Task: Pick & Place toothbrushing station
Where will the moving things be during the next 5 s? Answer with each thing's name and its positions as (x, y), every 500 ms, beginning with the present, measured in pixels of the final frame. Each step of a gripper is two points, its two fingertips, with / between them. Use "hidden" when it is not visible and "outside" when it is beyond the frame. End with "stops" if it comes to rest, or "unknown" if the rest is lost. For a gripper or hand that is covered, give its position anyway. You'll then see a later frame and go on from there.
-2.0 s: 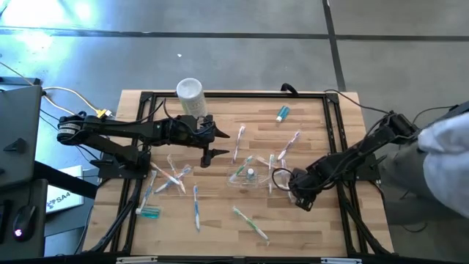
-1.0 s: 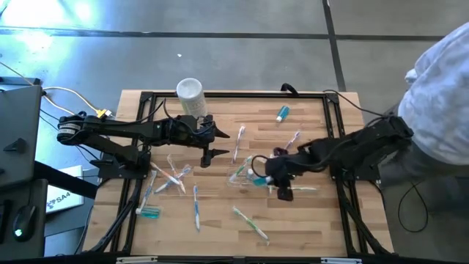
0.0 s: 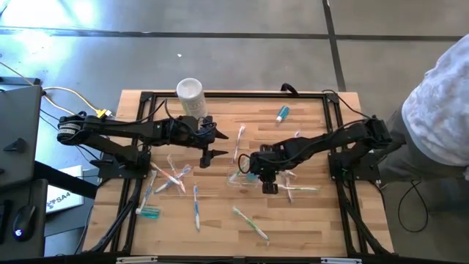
robot's left gripper: (229, 140)/(228, 153) (228, 140)/(228, 153) (228, 140)/(228, 153) (228, 140)/(228, 153) (228, 140)/(228, 153) (228, 140)/(228, 153) (220, 139)/(219, 152) (210, 143)/(210, 156) (195, 152)/(196, 163) (184, 164)/(190, 173) (180, 166)/(187, 174)
robot's right gripper: (259, 177)/(259, 173) (259, 178)/(258, 174) (258, 181)/(258, 177) (259, 182)/(258, 176) (260, 180)/(260, 175) (263, 175)/(263, 169) (280, 163)/(280, 160) (306, 133)/(306, 133) (301, 141)/(301, 141) (295, 147)/(295, 146) (295, 147)/(295, 147)

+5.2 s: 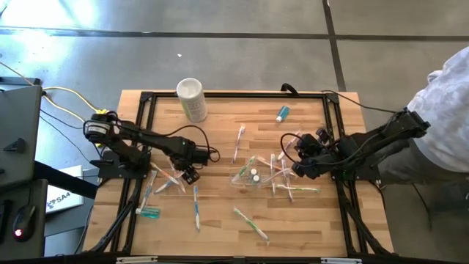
wrapped blue toothbrush: (172, 180) (173, 178) (189, 166) (220, 153) (233, 161) (236, 165) (235, 164) (234, 165) (234, 167) stops
wrapped orange toothbrush: (166, 174) (165, 171) (170, 166) stops
robot's left gripper: (180, 166)/(186, 175) (183, 171)/(184, 173) (203, 158)/(203, 159) (242, 143)/(243, 143) (244, 158)/(244, 159) (243, 156)/(243, 156) (241, 156)/(241, 156) (240, 156)/(240, 156) (240, 157)/(241, 157) (237, 159)/(237, 159) (236, 161)/(236, 162)

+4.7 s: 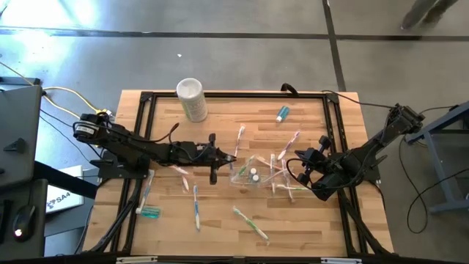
wrapped blue toothbrush: (232, 167) (231, 169) (231, 169) (233, 169) (238, 169) stops
robot's right gripper: (295, 151)/(295, 151) (295, 151)/(295, 151) (295, 150)/(295, 150) (295, 150)/(295, 150) (295, 150)/(295, 150) (302, 156)/(302, 156) (304, 178)/(305, 174) (300, 195)/(300, 184) (297, 196)/(297, 186) (300, 196)/(299, 186) (301, 194)/(300, 184)

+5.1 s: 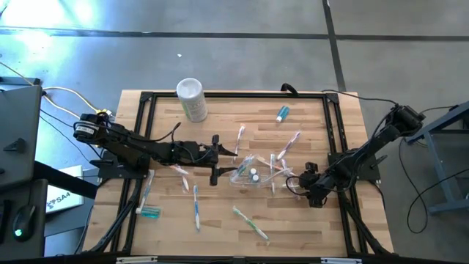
wrapped green toothbrush: (302, 188) (302, 188) (301, 187) (301, 185) (293, 191) (293, 192) (295, 180) (286, 175) (272, 172) (265, 171) (262, 171)
robot's right gripper: (301, 194)/(300, 184) (300, 191)/(300, 185) (300, 188)/(300, 187) (301, 186)/(301, 185) (291, 193)/(291, 192) (285, 195)/(285, 194) (293, 182)/(293, 181) (278, 180)/(278, 179) (268, 178)/(267, 177) (263, 177)/(262, 177) (262, 176)/(261, 176)

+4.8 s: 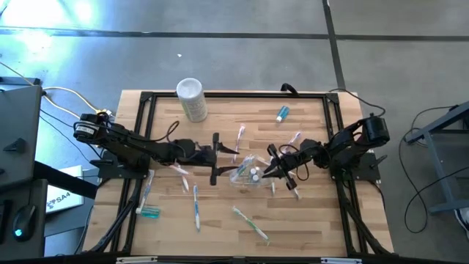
wrapped green toothbrush: (262, 171) (262, 170) (262, 170) (262, 170) (262, 170) (261, 170) (262, 168) (264, 162) (262, 163) (260, 161) (259, 161)
robot's left gripper: (240, 155)/(239, 168) (249, 158)/(248, 172) (265, 162)/(263, 175) (265, 166)/(264, 173) (264, 170)/(264, 171) (263, 169)/(263, 169) (263, 166)/(263, 167) (265, 164)/(265, 165) (264, 165)/(264, 167) (266, 162)/(264, 170) (269, 157)/(266, 171)
robot's right gripper: (262, 177)/(261, 176) (261, 175)/(260, 174) (261, 176)/(261, 174) (261, 175)/(261, 174) (261, 175)/(260, 173) (263, 177)/(259, 170) (275, 182)/(271, 176) (285, 188)/(281, 182) (281, 186)/(278, 180) stops

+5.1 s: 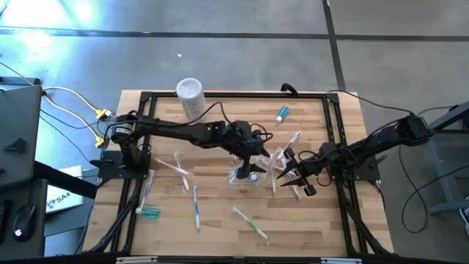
teal mouthwash bottle: (148, 212) (148, 212) (148, 212) (148, 212) (148, 212) (148, 212) (147, 210) (147, 210) (152, 210) (178, 197) (217, 186)
robot's left gripper: (270, 157)/(266, 171) (247, 149)/(245, 165) (196, 185)/(198, 201) (169, 195)/(167, 211) (159, 203)/(159, 218) (153, 206)/(154, 220) (150, 202)/(152, 215) (150, 203)/(151, 214) (160, 205)/(160, 209) (184, 195)/(184, 198) (227, 176)/(226, 181)

